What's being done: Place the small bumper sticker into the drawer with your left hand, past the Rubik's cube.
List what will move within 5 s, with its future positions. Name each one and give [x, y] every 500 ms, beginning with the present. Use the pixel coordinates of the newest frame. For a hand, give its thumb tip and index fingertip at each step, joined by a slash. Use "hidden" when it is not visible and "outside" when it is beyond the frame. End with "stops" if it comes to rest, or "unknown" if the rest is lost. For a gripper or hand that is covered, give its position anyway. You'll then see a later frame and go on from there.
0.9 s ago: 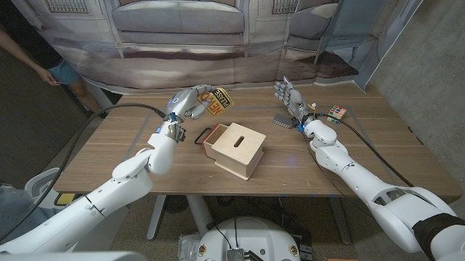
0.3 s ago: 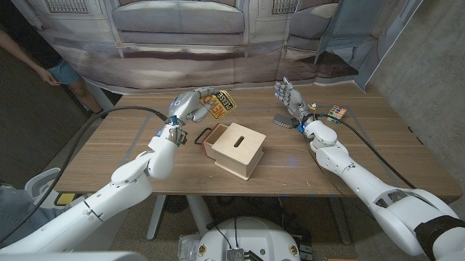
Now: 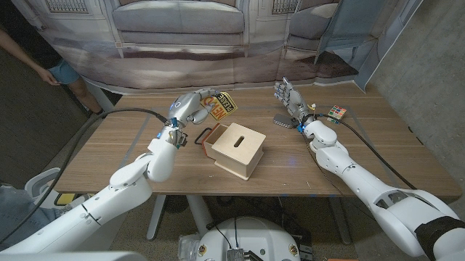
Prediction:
yellow bumper sticker: [219, 106] [222, 108] [226, 112] [228, 114] [229, 115] [230, 115] [231, 116] [231, 117] [230, 118] [231, 120] [233, 124]
left robot hand: [212, 106]/[219, 94] [216, 107]/[222, 96] [220, 111]/[227, 100] [223, 113]/[230, 102] [226, 114]/[234, 103] [227, 115]/[235, 104] [228, 116]/[236, 104] [228, 116]/[235, 104] [226, 115]/[233, 102] [227, 116]/[232, 104] [230, 118]/[234, 107]

